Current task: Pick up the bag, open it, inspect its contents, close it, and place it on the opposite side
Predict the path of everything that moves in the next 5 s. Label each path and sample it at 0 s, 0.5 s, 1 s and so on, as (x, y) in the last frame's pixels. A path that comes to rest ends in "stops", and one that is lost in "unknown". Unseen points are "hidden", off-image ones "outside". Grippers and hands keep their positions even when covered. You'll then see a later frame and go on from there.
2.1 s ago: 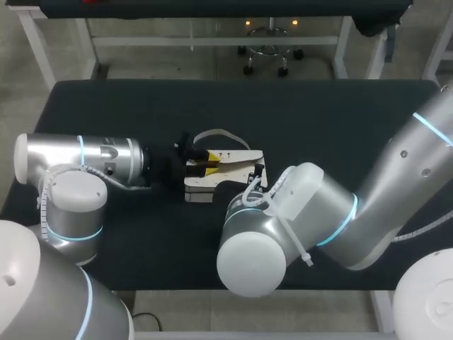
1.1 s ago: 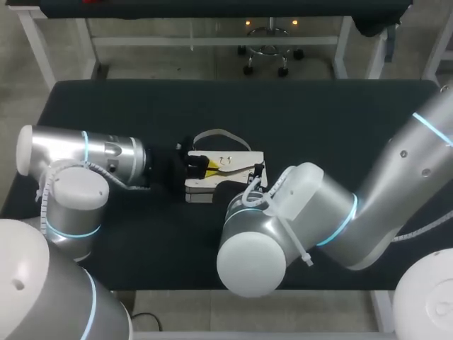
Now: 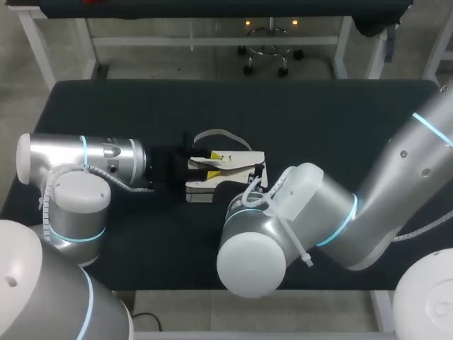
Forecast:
robot's left gripper: (215, 164) (208, 163) (210, 166) (212, 160) (209, 157) (204, 151) (192, 140) (191, 141) (192, 139) (196, 128) (184, 130)
robot's right gripper: (254, 185) (253, 185) (255, 186) (254, 185) (257, 183) (263, 182) (274, 167) (280, 155) (281, 155) (287, 146) (298, 135)

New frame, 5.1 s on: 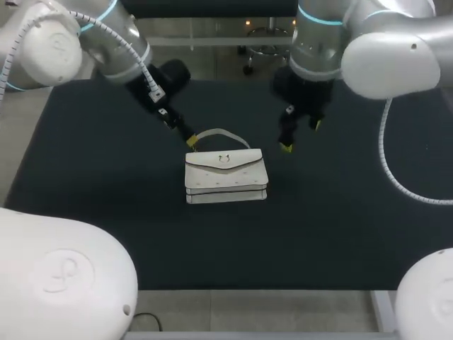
robot's left gripper: (182, 130) (179, 130) (177, 136) (174, 145) (176, 152) (175, 155) (173, 160) (178, 161) (180, 163) (185, 162) (188, 162)
robot's right gripper: (302, 135) (308, 135) (310, 137) (305, 144) (293, 147) (290, 148) (283, 153) (268, 160) (261, 158) (259, 159) (259, 161)

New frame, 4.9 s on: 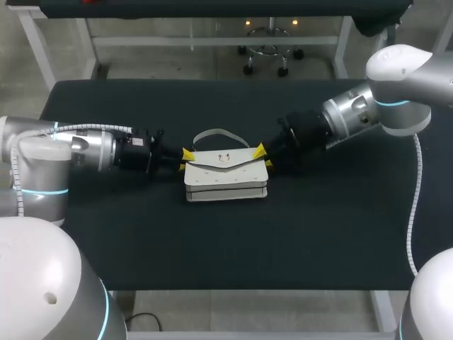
white handbag: (226, 172) (226, 175) (226, 175) (226, 175) (226, 175) (226, 175) (225, 174) (224, 173) (220, 172) (203, 166) (176, 154)
robot's left gripper: (189, 161) (188, 163) (186, 164) (186, 163) (180, 167) (183, 169) (184, 171) (185, 172) (181, 168) (170, 161) (138, 143)
robot's right gripper: (260, 161) (259, 162) (259, 163) (260, 162) (278, 156) (301, 150) (309, 147) (316, 145) (316, 144) (336, 132) (364, 114)

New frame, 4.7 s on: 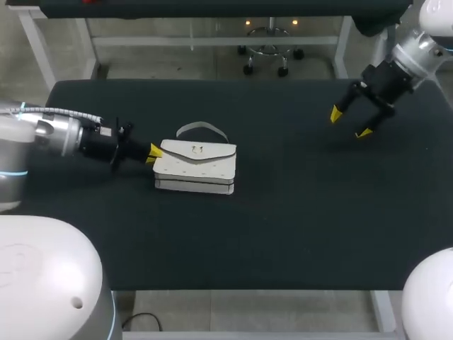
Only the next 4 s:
white handbag: (196, 164) (164, 149) (153, 145) (131, 136) (102, 124) (85, 118) (81, 118) stops
robot's left gripper: (157, 155) (126, 137) (115, 134) (95, 120) (63, 110) (45, 109) (42, 110) (41, 111) (29, 104)
robot's right gripper: (348, 127) (376, 108) (377, 107) (389, 98) (403, 91) (405, 89) (404, 89) (406, 89) (409, 88)

